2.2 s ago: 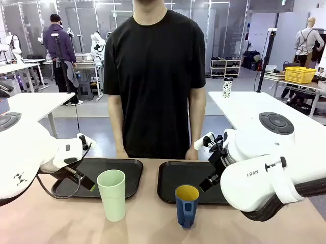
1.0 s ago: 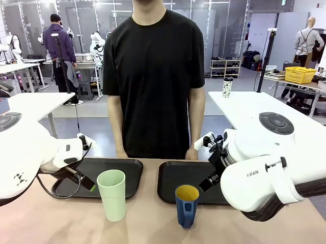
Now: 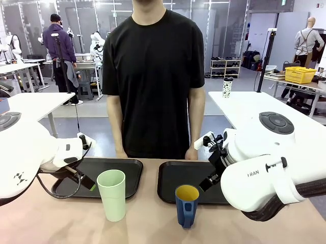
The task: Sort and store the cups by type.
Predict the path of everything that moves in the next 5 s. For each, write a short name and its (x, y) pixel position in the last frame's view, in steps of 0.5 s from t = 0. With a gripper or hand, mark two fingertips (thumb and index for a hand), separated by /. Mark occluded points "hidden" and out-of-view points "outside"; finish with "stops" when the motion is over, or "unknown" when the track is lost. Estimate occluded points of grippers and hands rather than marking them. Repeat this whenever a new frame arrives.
hand on the left: (127, 162)/(122, 169) (127, 162)/(122, 169) (127, 162)/(122, 169) (127, 162)/(122, 169) (127, 162)/(122, 169) (129, 157)/(124, 164) (131, 148)/(126, 155) (125, 118)/(112, 128) (128, 137)/(117, 154) (134, 137)/(122, 153) (135, 137)/(122, 152)
hand on the right: (185, 163)/(190, 170) (185, 163)/(190, 170) (185, 163)/(190, 170) (185, 163)/(190, 170) (185, 163)/(190, 170) (185, 162)/(189, 170) (185, 162)/(188, 168) (181, 160)/(185, 165) (183, 159)/(189, 161) (186, 159)/(192, 162) (187, 159)/(193, 163)
robot's left gripper: (92, 188)/(76, 177) (94, 166)/(77, 155) (95, 146)/(77, 133) (95, 146)/(78, 132) (87, 147)/(69, 136) (75, 154)/(57, 149) (77, 156)/(59, 154) (76, 157)/(59, 155) (76, 157)/(59, 155) (76, 157)/(59, 155) (71, 163)/(55, 156)
robot's right gripper: (220, 175)/(203, 188) (221, 150)/(203, 164) (221, 139)/(200, 155) (221, 139)/(200, 155) (230, 140)/(209, 154) (254, 158)/(232, 163) (253, 163)/(232, 163) stops

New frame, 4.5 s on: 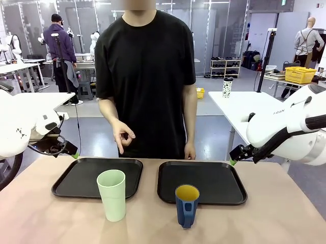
robot's left gripper: (76, 157)/(59, 155) (71, 163)/(55, 156) (52, 186)/(51, 168) (52, 186)/(50, 168) (50, 194)/(61, 173) (45, 199)/(60, 178) (49, 200)/(63, 178) (66, 207)/(79, 185) (72, 202)/(83, 182) (81, 196)/(91, 178) (84, 195)/(93, 178)

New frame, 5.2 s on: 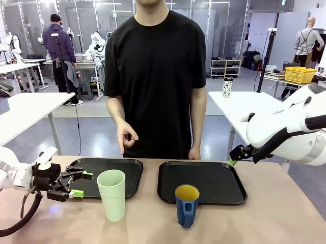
light green cup: (112, 195) (112, 195) (112, 195) (112, 195) (112, 195) (112, 195) (112, 195) (112, 195) (111, 193) (103, 184) (90, 176)
hand on the left: (138, 139)/(122, 154) (139, 138)/(124, 154) (139, 138)/(124, 153) (139, 138)/(124, 153) (139, 137)/(124, 153) (138, 138)/(123, 153) (137, 138)/(123, 153) (136, 137)/(122, 151) (133, 140)/(121, 149) (122, 160)/(119, 167) (125, 157)/(120, 164)
robot's left gripper: (84, 195)/(93, 178) (89, 196)/(99, 179) (96, 201)/(107, 184) (98, 205)/(110, 188) (102, 206)/(115, 189) (105, 208)/(118, 191) (110, 211)/(124, 194) (115, 211)/(126, 197) (121, 205)/(125, 200) (105, 197)/(117, 183) (94, 191)/(105, 175)

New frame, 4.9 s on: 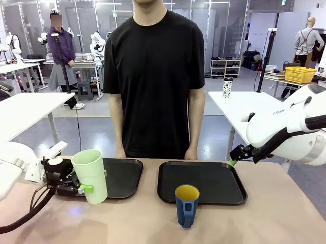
light green cup: (90, 176) (90, 177) (90, 177) (90, 177) (90, 177) (90, 170) (90, 157) (89, 144) (90, 147) (91, 154) (93, 158)
hand on the left: (125, 160)/(122, 167) (122, 145)/(113, 153) (119, 130)/(104, 140) (118, 130)/(104, 144) (120, 135)/(108, 152) (123, 136)/(112, 153) (127, 137)/(115, 153) (130, 137)/(118, 153) (131, 137)/(119, 153) (133, 137)/(120, 153) (134, 138)/(121, 154)
hand on the right: (185, 162)/(190, 168) (184, 161)/(188, 165) (182, 159)/(187, 162) (182, 158)/(187, 160) (179, 158)/(184, 160) (179, 160)/(184, 162) (182, 161)/(186, 164) (185, 162)/(189, 166) (185, 162)/(189, 167) (186, 163)/(190, 168) (187, 163)/(191, 169)
robot's left gripper: (94, 190)/(106, 175) (94, 192)/(105, 177) (94, 192)/(105, 177) (94, 192)/(105, 177) (94, 192)/(105, 177) (93, 181)/(104, 168) (91, 154)/(99, 146) (93, 152)/(101, 144) (93, 154)/(101, 146) (94, 163)/(103, 155) (96, 169)/(105, 159)

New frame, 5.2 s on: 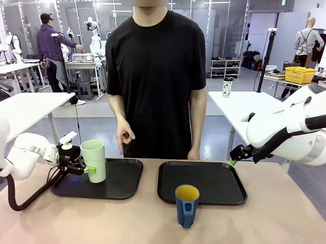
hand on the left: (134, 138)/(122, 154) (134, 138)/(122, 155) (135, 138)/(122, 154) (133, 143)/(122, 156) (127, 156)/(121, 162) (126, 160)/(122, 167) stops
hand on the right: (187, 164)/(192, 169) (188, 164)/(192, 169) (187, 164)/(192, 169) (188, 164)/(192, 169) (188, 163)/(192, 169) (187, 163)/(191, 168) (187, 162)/(191, 168) (186, 162)/(190, 168) (184, 161)/(188, 166) (180, 133)/(183, 136) (180, 64)/(187, 65)
robot's left gripper: (96, 171)/(106, 161) (97, 174)/(107, 164) (98, 173)/(108, 164) (95, 174)/(107, 164) (92, 173)/(104, 163) (84, 173)/(95, 163) (73, 168)/(82, 159) (71, 167)/(79, 157) (72, 168)/(79, 158) (50, 162)/(58, 148) (6, 168)/(19, 151)

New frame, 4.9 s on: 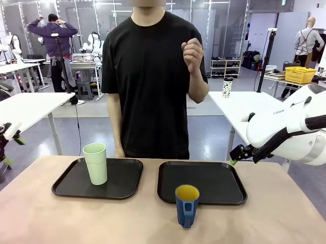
hand on the left: (125, 160)/(121, 167) (119, 158)/(115, 165) (115, 157)/(111, 164) (117, 158)/(113, 165) (122, 160)/(117, 167) (123, 160)/(119, 167) stops
hand on the right: (183, 45)/(188, 42) (170, 141)/(183, 159) (166, 140)/(179, 157) (165, 141)/(177, 159) (167, 143)/(178, 161) (168, 144)/(179, 162) (168, 144)/(178, 163) (168, 143)/(178, 162) (169, 143)/(179, 161) stops
robot's left gripper: (10, 164)/(23, 146) (3, 173)/(17, 156) stops
robot's right gripper: (254, 162)/(232, 163) (254, 162)/(232, 163) (254, 162)/(232, 163) (257, 166)/(237, 173) (257, 158)/(253, 177) (248, 160)/(251, 180) (246, 163)/(251, 183) (228, 191)/(236, 212) (214, 179)/(216, 201) (214, 185)/(220, 208) (217, 181)/(225, 203)

